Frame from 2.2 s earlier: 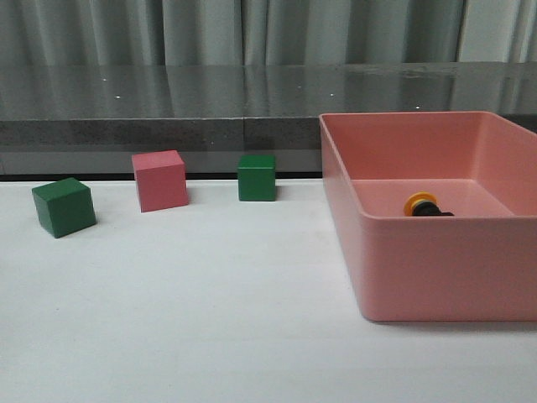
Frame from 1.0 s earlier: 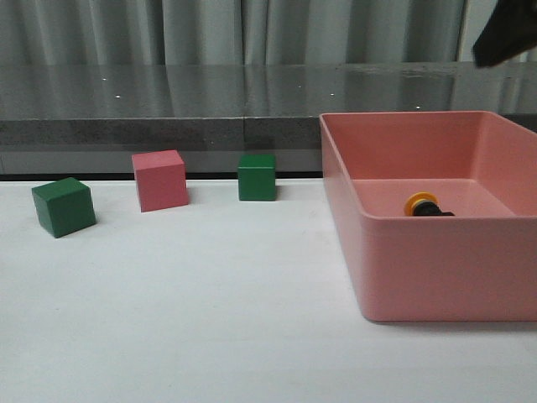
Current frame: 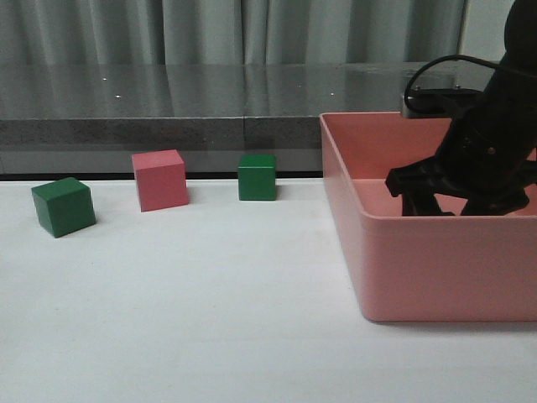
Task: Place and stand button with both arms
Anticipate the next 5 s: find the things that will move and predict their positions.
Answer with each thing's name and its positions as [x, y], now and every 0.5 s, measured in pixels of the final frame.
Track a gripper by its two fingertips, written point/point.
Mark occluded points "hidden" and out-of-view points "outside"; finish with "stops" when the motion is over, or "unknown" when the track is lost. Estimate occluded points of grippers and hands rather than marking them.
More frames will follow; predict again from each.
yellow-capped push button: [433, 217] [330, 214] [227, 211] [188, 229] [191, 261] stops
robot's right gripper: [411, 232]/[459, 230] [390, 147]/[423, 142] [197, 157]/[213, 135] [190, 268]/[198, 240] [176, 225]/[193, 193] [393, 19]/[393, 19] outside outside stops

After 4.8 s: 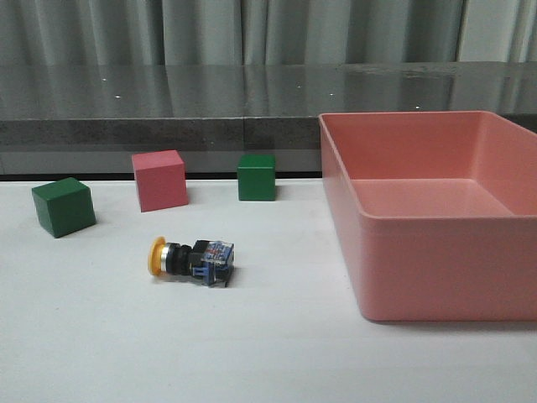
robot's left gripper: outside [42, 19]/[79, 35] [83, 84]/[135, 108] [64, 123]/[114, 147] [81, 108]/[129, 132] [113, 117]/[144, 148] [137, 111]/[151, 141] [160, 197]/[159, 235] [165, 217]/[163, 253] [189, 236]/[185, 275] [192, 252]/[189, 270]

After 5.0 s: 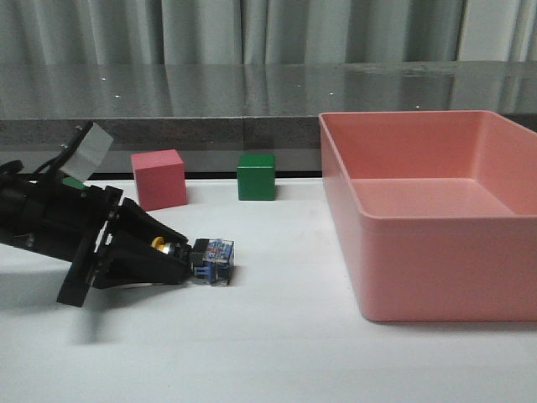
yellow-capped push button: [192, 259] [162, 207] [131, 188] [119, 212] [124, 229] [125, 233] [127, 235] [129, 238] stops
robot's left gripper: [192, 252]/[189, 270] [151, 185]/[145, 204] [119, 181]/[106, 203] [115, 190]/[100, 213] [124, 209]/[109, 231] [123, 212]/[106, 237] [97, 146]/[66, 193] [4, 7]/[4, 7] outside outside outside

